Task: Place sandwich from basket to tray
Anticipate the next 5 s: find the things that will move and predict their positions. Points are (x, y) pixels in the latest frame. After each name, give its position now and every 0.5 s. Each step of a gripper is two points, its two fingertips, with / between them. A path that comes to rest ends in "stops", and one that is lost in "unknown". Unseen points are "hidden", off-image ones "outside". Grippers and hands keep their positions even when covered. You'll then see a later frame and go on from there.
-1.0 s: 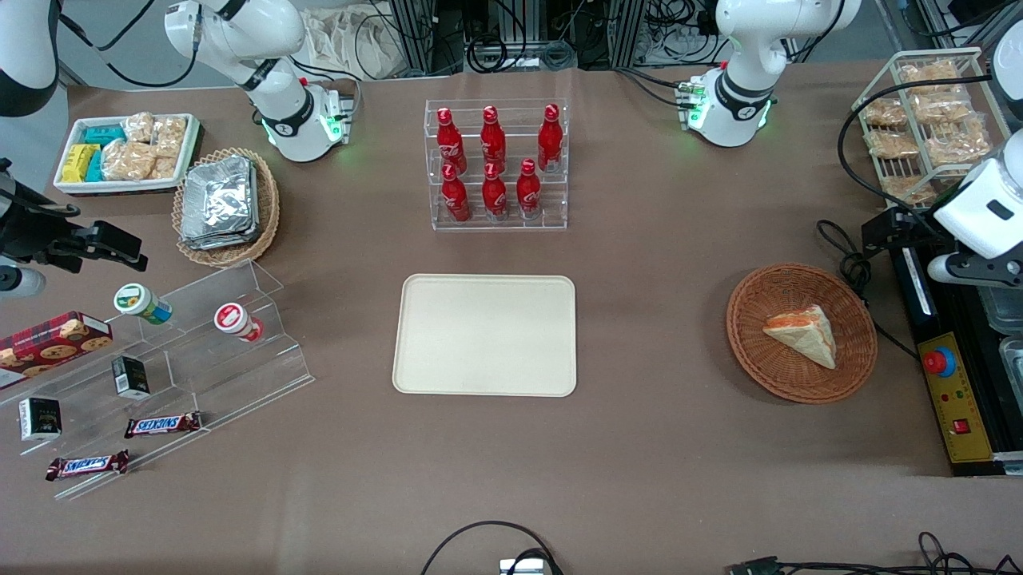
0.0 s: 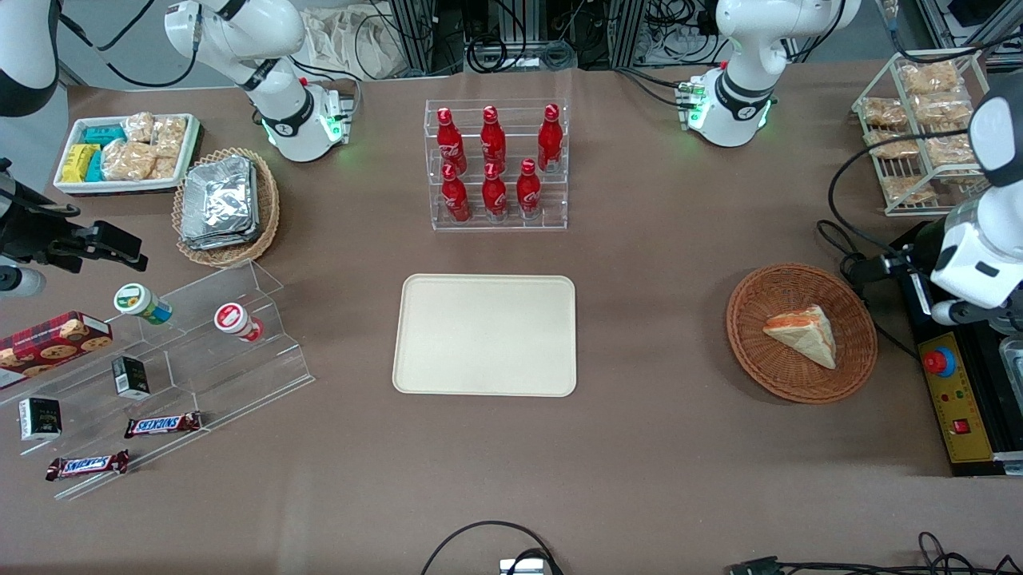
triangular wrapped sandwich: (804, 334) (804, 334) (804, 334) (804, 334) (806, 335) (808, 338) (753, 327) (607, 316) hidden hidden (550, 340)
gripper: (858, 279)/(914, 266) (835, 324)/(869, 293) (815, 345)/(839, 308) (797, 340)/(820, 305) (800, 337)/(812, 317) (816, 331)/(824, 323) (759, 308)/(771, 305) (604, 283)/(615, 285) (557, 307)/(566, 307) (549, 322)/(560, 323) (534, 326)/(576, 328)

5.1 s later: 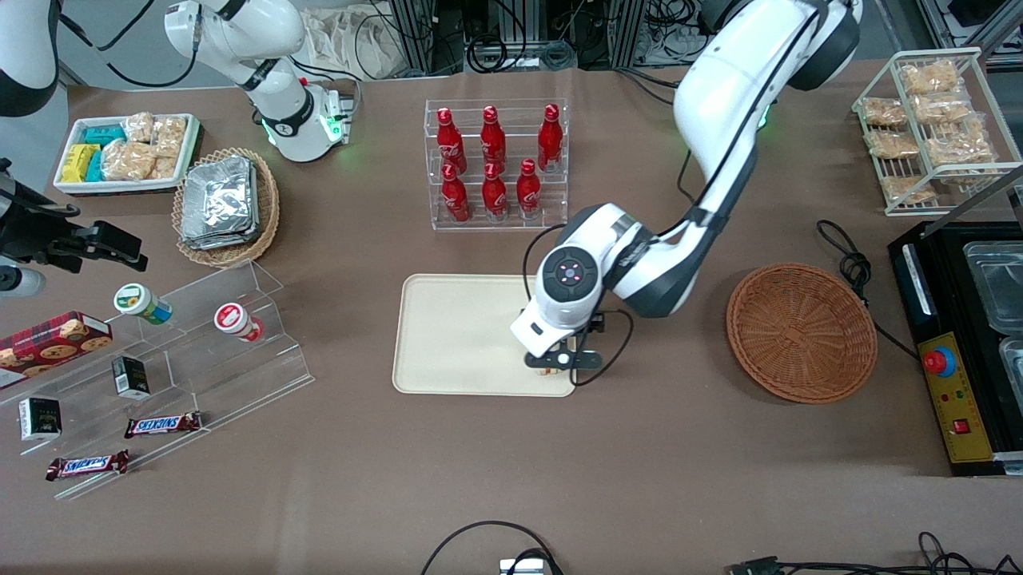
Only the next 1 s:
gripper: (538, 329)/(584, 330) (638, 324)/(692, 312) (758, 281)/(817, 273)

